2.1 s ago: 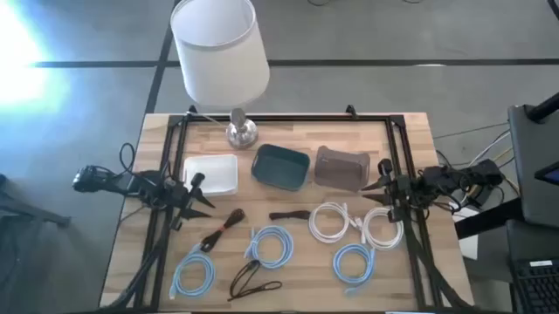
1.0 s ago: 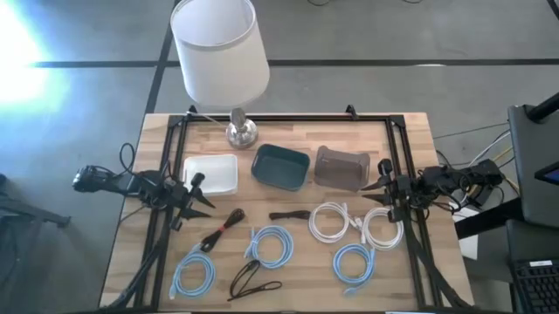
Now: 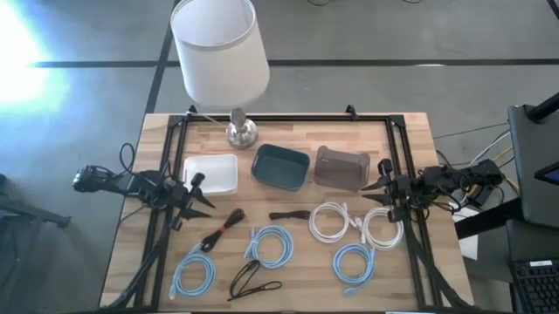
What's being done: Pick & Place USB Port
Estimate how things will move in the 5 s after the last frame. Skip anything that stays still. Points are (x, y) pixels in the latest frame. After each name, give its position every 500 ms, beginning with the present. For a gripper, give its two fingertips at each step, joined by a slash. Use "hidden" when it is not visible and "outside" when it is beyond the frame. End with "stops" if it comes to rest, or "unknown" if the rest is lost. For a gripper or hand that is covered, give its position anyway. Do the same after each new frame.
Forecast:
robot's right gripper: (362, 195)/(361, 191) (362, 196)/(361, 191) (362, 195)/(361, 191) (362, 196)/(361, 191) (362, 195)/(361, 191) (368, 189)/(367, 183) (356, 187)/(356, 176) (344, 182)/(345, 172) (341, 185)/(342, 175) (342, 183)/(343, 173) (326, 186)/(327, 176)

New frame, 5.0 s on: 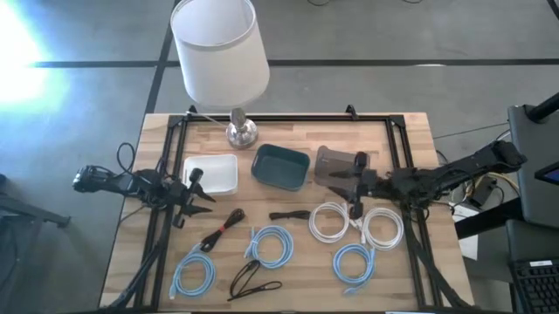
coiled blue cable: (272, 247) (272, 247) (272, 247) (272, 247) (272, 247) (272, 247) (272, 245) (273, 227) (278, 186) (282, 162) (281, 163)
robot's left gripper: (217, 203)/(214, 211) (219, 195)/(216, 203) (216, 186)/(214, 192) (238, 187)/(238, 195) (264, 211)/(263, 221) (268, 224)/(269, 232) (267, 232)/(267, 233) (270, 205)/(270, 206) (269, 165)/(270, 167) (272, 141)/(273, 142) (273, 147)/(274, 149)
robot's right gripper: (326, 186)/(327, 176) (309, 198)/(311, 188) (301, 198)/(303, 189) (295, 200)/(296, 191) (295, 200)/(296, 191) (296, 201)/(297, 191) (296, 201)/(297, 191) (298, 200)/(299, 191) (309, 196)/(310, 186) (306, 199)/(308, 190) (304, 204)/(306, 195)

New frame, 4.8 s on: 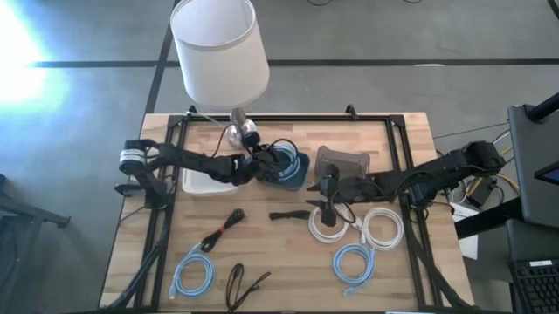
small bundled black cable: (291, 215) (291, 215) (291, 215) (291, 214) (292, 214) (295, 213) (302, 209) (313, 200) (331, 177) (339, 169) (343, 170)
robot's left gripper: (273, 146)/(273, 147) (272, 145)/(274, 149) (274, 141)/(277, 147) (274, 143)/(278, 149) (278, 148)/(281, 155) stops
robot's right gripper: (305, 201)/(307, 191) (299, 208)/(301, 199) (293, 220)/(294, 211) (293, 221)/(294, 212) (296, 217)/(296, 215) (302, 216)/(303, 213) (310, 212)/(310, 209) (321, 208)/(322, 205) (343, 179)/(344, 177) (347, 171)/(349, 170) (345, 174)/(348, 171)

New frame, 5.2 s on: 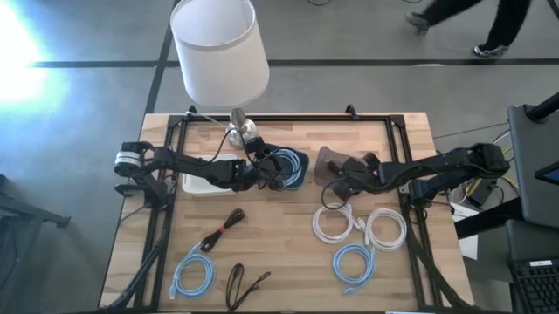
black cable with red tie: (222, 230) (222, 230) (222, 230) (222, 230) (222, 230) (223, 230) (233, 226) (259, 212) (275, 192) (279, 192) (282, 194)
robot's left gripper: (278, 150)/(281, 157) (278, 151)/(281, 158) (277, 175)/(279, 183) (253, 218)/(254, 226) (231, 217)/(233, 224) (234, 219)/(237, 225) (245, 220)/(245, 220) (269, 202)/(270, 203) (290, 188)/(290, 190) stops
robot's right gripper: (343, 175)/(347, 171) (342, 175)/(348, 169) (342, 173)/(347, 167) (327, 165)/(332, 159) (325, 165)/(330, 159) (325, 164)/(330, 159) (316, 175)/(318, 169) (307, 198)/(306, 189) (296, 201)/(295, 191) (285, 198)/(284, 188) (277, 203)/(276, 194)

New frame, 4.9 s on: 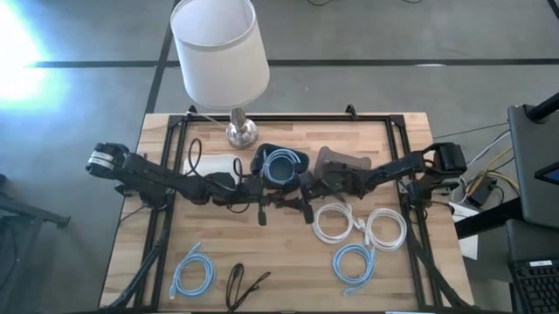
black cable with red tie: (282, 194) (283, 194) (293, 187) (321, 162) (334, 161) (335, 165) stops
robot's left gripper: (290, 187)/(290, 188) (289, 187)/(289, 189) (287, 186)/(288, 190) (283, 186)/(285, 194) (281, 188)/(283, 195) (281, 188)/(283, 195) (281, 188)/(283, 195) (280, 188)/(282, 195) (282, 198)/(283, 205) (276, 237)/(276, 244) (274, 263)/(275, 270)
robot's right gripper: (276, 203)/(275, 193) (278, 200)/(278, 198) (289, 193)/(289, 191) (321, 164)/(322, 162) (341, 161)/(342, 160) (346, 171)/(347, 170) (347, 176)/(348, 174) (345, 177)/(349, 171) (336, 165)/(341, 159) (317, 165)/(320, 159) (311, 176)/(314, 171)

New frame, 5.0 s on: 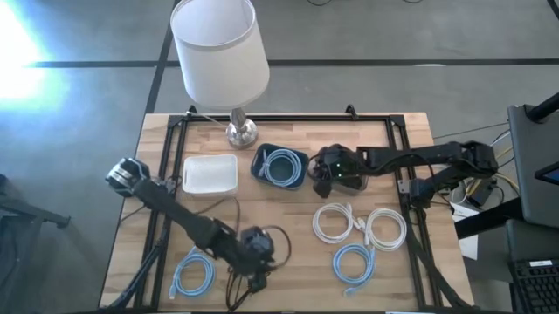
loosely looped black cable: (243, 286) (237, 286) (228, 286) (227, 286) (227, 286) (233, 278) (261, 242) (294, 201) (304, 174) (307, 174) (312, 172)
robot's left gripper: (274, 263)/(275, 270) (249, 275)/(252, 281) (250, 278)/(255, 282) (235, 270)/(240, 274) (237, 269)/(242, 273) (246, 263)/(246, 263) (274, 228)/(274, 228) (300, 184)/(300, 185) (313, 169)/(313, 170) (319, 170)/(319, 171) (318, 171)/(319, 171)
robot's right gripper: (311, 176)/(314, 171) (312, 196)/(313, 189) (312, 196)/(313, 189) (312, 196)/(313, 189) (313, 197)/(314, 190) (313, 197)/(313, 190) (326, 192)/(326, 185) (328, 197)/(326, 190) (319, 193)/(319, 186) (312, 185)/(313, 179) (314, 181)/(315, 180)

